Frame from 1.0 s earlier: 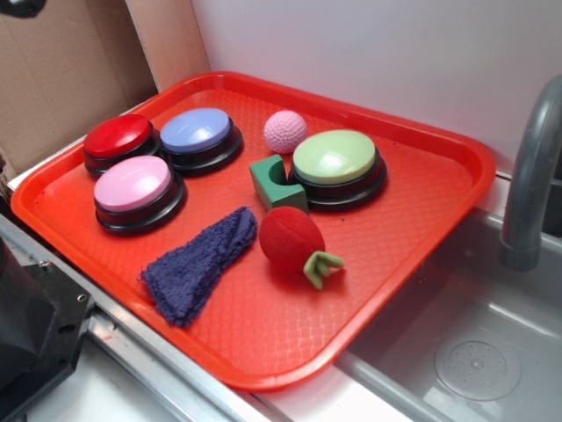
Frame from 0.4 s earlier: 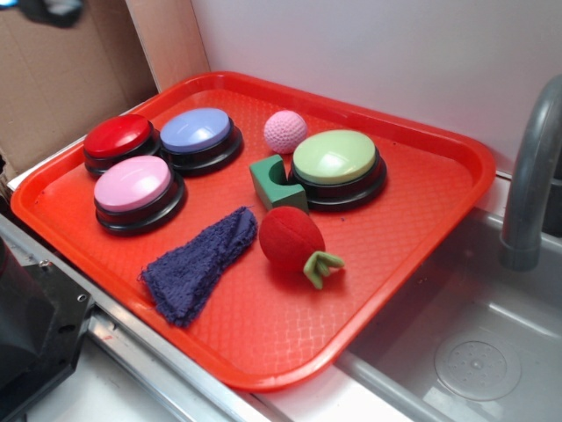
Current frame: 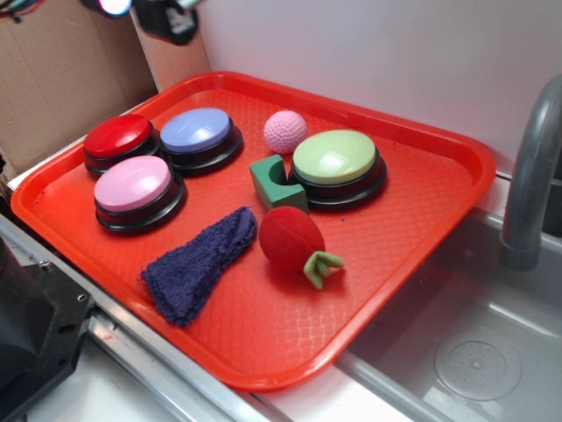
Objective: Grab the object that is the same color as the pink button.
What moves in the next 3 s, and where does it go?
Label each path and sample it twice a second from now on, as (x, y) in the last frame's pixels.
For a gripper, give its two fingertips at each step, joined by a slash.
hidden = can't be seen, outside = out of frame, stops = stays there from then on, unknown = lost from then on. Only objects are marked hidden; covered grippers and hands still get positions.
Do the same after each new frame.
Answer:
pink dimpled ball: (285, 132) (285, 132) (285, 132) (286, 133) (293, 139) (271, 111) (248, 83)
robot's right gripper: (129, 22)/(181, 41) (216, 57)/(255, 80) (242, 93)/(274, 113) (265, 131)/(291, 151) (275, 137)/(293, 151) (278, 136)/(290, 145) (252, 96)/(265, 102)

